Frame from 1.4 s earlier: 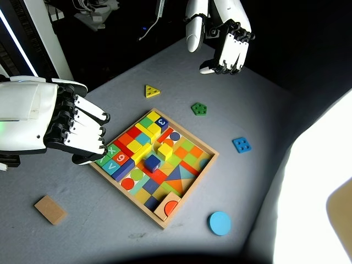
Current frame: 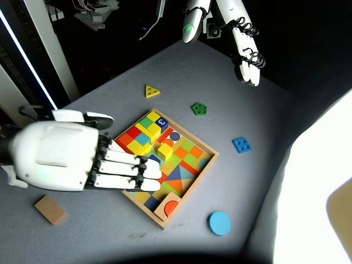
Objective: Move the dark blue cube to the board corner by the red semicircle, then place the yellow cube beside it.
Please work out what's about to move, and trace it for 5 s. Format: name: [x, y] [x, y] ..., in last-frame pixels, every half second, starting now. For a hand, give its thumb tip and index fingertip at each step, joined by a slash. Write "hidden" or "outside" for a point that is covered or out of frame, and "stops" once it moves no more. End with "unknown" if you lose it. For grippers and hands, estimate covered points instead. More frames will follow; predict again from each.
dark blue cube: [152, 163] hidden hidden hidden hidden hidden hidden hidden [152, 203] stops
left robot hand: [112, 121]/[137, 158] [132, 119]/[157, 152] [144, 120]/[168, 150] [142, 125]/[165, 154] [141, 134]/[163, 163] [141, 149]/[162, 180] [141, 159]/[162, 191] [143, 160]/[163, 193] [149, 134]/[173, 163] [153, 117]/[177, 144] [150, 118]/[173, 145]
right robot hand: [187, 41]/[242, 80] [183, 38]/[238, 80] [181, 37]/[236, 80] [182, 39]/[237, 81] [183, 40]/[237, 81] [183, 40]/[237, 81] [182, 41]/[235, 82] [180, 43]/[232, 82] [175, 43]/[227, 83] [173, 43]/[226, 83] [170, 44]/[222, 84]

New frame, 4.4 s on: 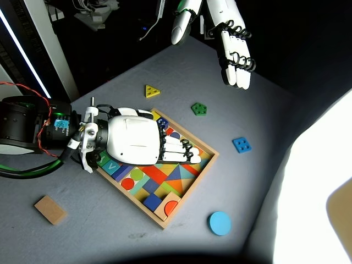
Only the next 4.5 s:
left robot hand: [153, 117]/[178, 144] [150, 119]/[172, 146] [153, 115]/[178, 141] [153, 131]/[177, 158] [153, 146]/[175, 174] [148, 154]/[170, 184] [145, 166]/[166, 201] [133, 155]/[155, 196] [101, 138]/[122, 180] [77, 133]/[96, 173]
right robot hand: [174, 43]/[227, 83] [170, 43]/[222, 84] [173, 44]/[225, 84] [180, 46]/[233, 83] [185, 47]/[240, 83] [184, 47]/[239, 83] [185, 47]/[240, 84] [186, 47]/[242, 84] [188, 49]/[224, 80] [190, 51]/[205, 76]

